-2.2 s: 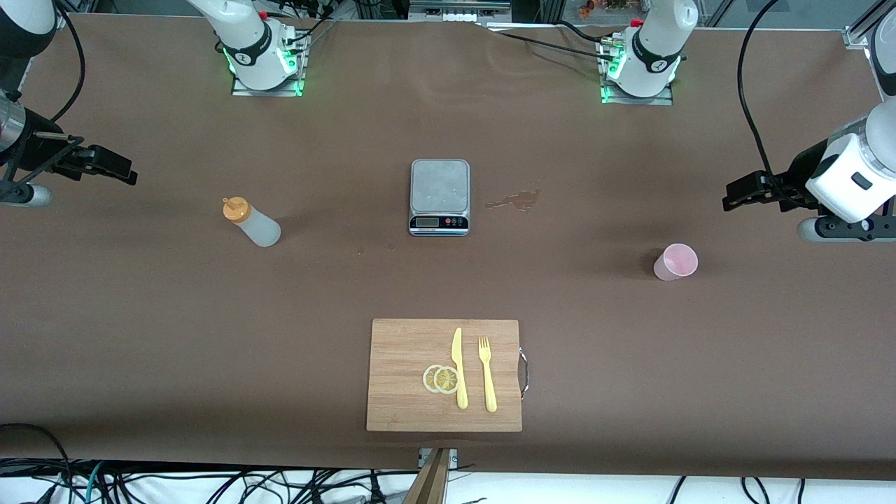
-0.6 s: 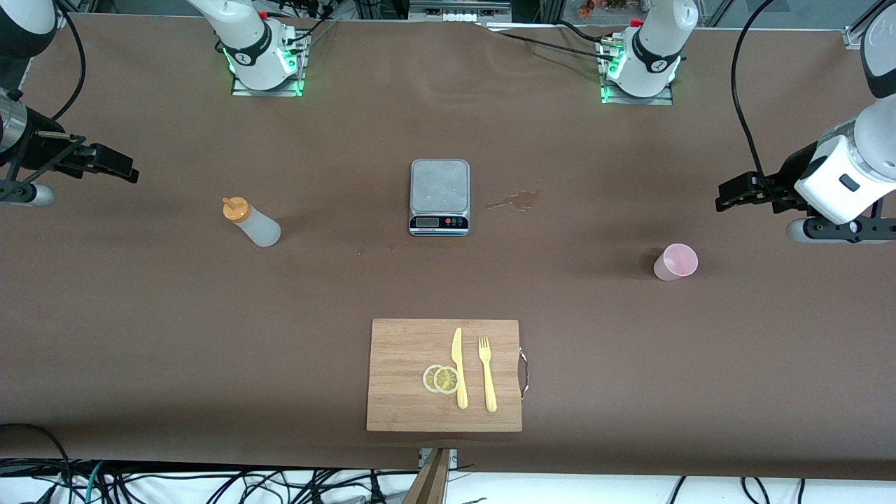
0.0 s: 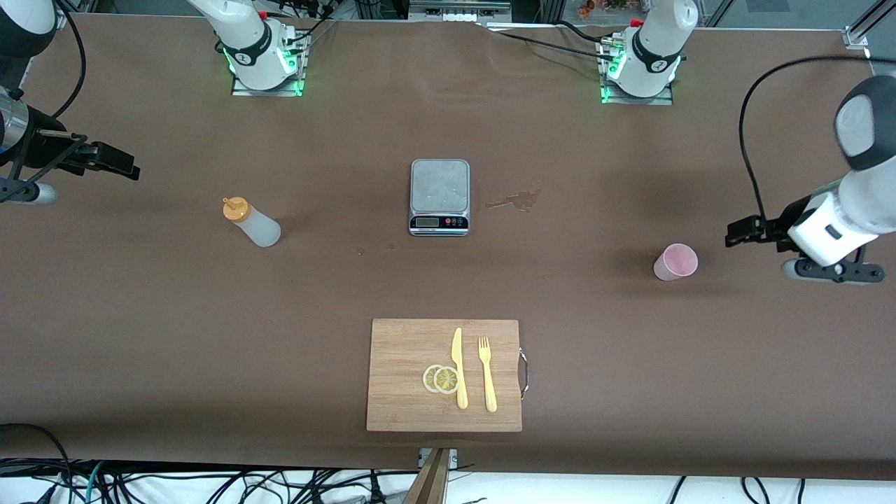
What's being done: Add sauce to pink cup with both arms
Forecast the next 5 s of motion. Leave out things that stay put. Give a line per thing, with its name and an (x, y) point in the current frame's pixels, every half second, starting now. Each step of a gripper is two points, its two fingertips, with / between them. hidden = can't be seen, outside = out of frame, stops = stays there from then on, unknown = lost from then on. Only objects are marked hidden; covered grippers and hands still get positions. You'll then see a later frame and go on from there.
pink cup: (676, 262) (676, 262) (676, 262) (676, 262) (674, 265) (667, 266) (583, 240) (500, 214) (459, 198) (439, 188) (439, 187)
robot's left gripper: (728, 243)/(775, 247) (700, 263)/(741, 265) (686, 260)/(724, 261) (682, 258)/(716, 259) (686, 260)/(697, 259) (685, 268)/(687, 268) (596, 257)/(597, 257) (512, 212)/(514, 212) (469, 192)/(470, 192) (451, 183)/(453, 183) (444, 184)/(462, 184)

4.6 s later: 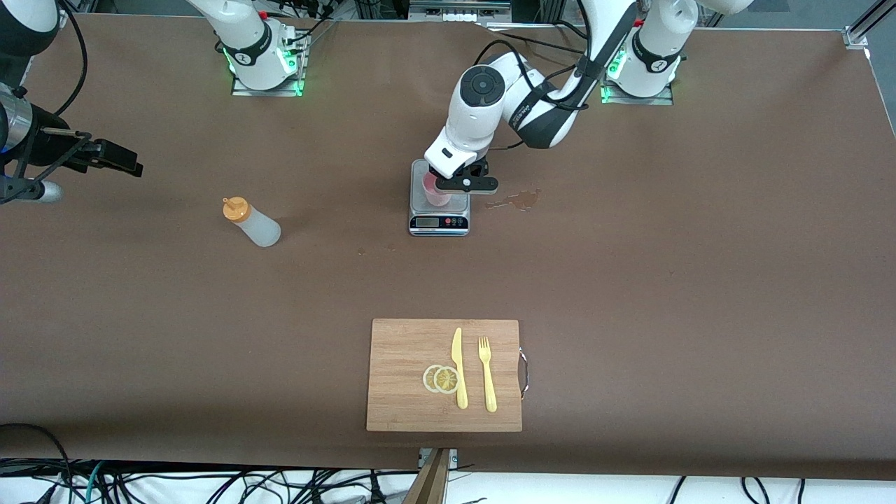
robot's left gripper: (451, 183)/(453, 183) (442, 184)/(463, 185) (451, 185)/(494, 182) (555, 211)/(603, 209) (682, 222)/(732, 220) (734, 213)/(784, 211) stops
robot's right gripper: (87, 168)/(138, 172) (87, 168)/(138, 172) (87, 168)/(138, 172) (89, 168)/(140, 172) (104, 176)/(154, 171) (110, 195)/(149, 165) (129, 212)/(146, 172) (172, 239)/(174, 198) (205, 245)/(203, 207) (233, 234)/(227, 199) (247, 229)/(240, 195)

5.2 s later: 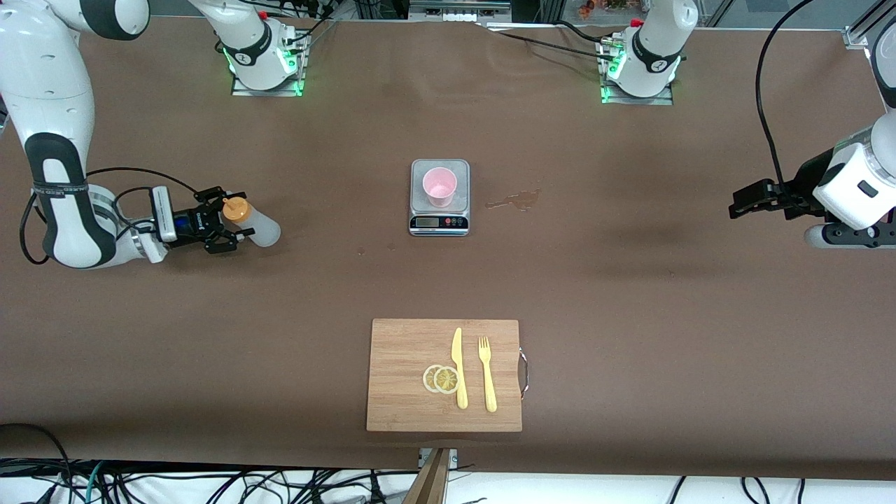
sauce bottle with orange cap: (253, 223) (255, 221) (254, 219) (247, 221) (247, 224) (282, 225) (328, 223) (349, 204) (366, 191) (376, 183) (380, 176)
robot's right gripper: (254, 228)/(246, 195) (273, 227)/(263, 196) (275, 214)/(272, 204) (268, 216)/(265, 207) (265, 219)/(261, 210) (315, 234)/(311, 225) (348, 225)/(345, 215) (363, 212)/(362, 202) (376, 201)/(376, 191) (378, 190)/(378, 181) (378, 187)/(378, 178)

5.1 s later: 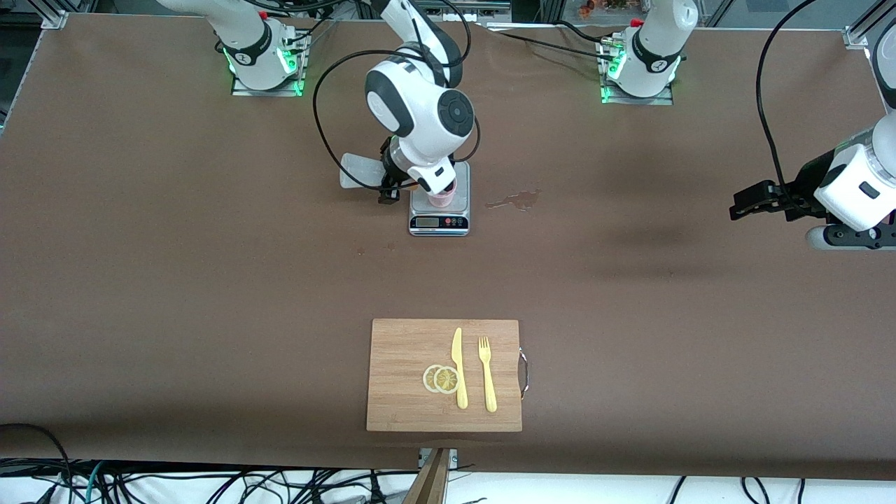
sauce bottle with orange cap: (381, 175) (383, 173) (377, 171) (364, 170) (362, 180) (341, 188) (298, 197) (277, 206) (259, 219) stops
robot's right gripper: (378, 187)/(378, 178) (381, 184)/(381, 176) (379, 185)/(380, 177) (370, 182)/(371, 173) (381, 186)/(382, 177) (363, 195)/(362, 185) (321, 201)/(318, 191) (302, 199)/(299, 190) (275, 218)/(273, 209) (276, 224)/(272, 206) (234, 240)/(231, 204)

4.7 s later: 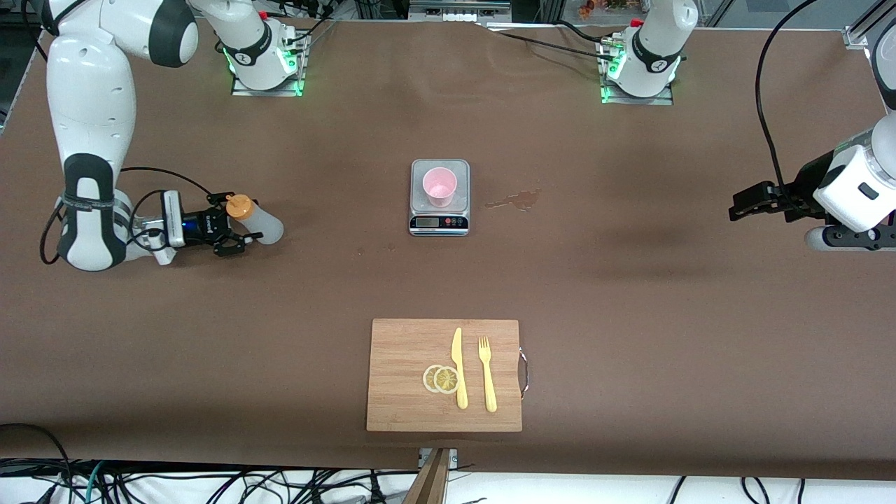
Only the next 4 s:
robot's right gripper: (263, 231)/(259, 203) (208, 239)/(207, 202) (178, 240)/(173, 197) (164, 233)/(166, 192) (126, 219)/(149, 184) (103, 223)/(142, 196) (103, 198)/(151, 187) (104, 193)/(152, 194) (74, 190)/(122, 196)

